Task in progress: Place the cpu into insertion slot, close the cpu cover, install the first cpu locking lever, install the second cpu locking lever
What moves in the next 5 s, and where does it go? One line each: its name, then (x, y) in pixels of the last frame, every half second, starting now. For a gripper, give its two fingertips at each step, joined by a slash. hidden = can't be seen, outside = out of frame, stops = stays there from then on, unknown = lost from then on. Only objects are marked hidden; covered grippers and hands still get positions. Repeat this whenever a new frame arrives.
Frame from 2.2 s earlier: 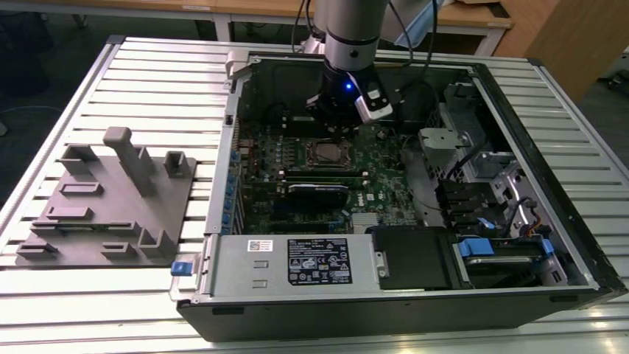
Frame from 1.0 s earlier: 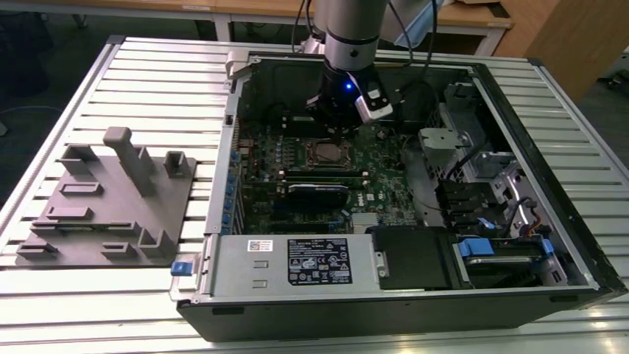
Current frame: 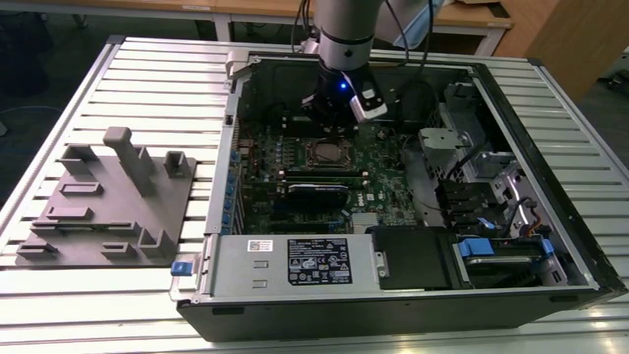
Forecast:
gripper: (331, 145)/(331, 145) (328, 144)/(327, 144) (326, 143)/(326, 143) (323, 142)/(323, 142) (319, 141)/(319, 141) (315, 141)/(315, 141) stops

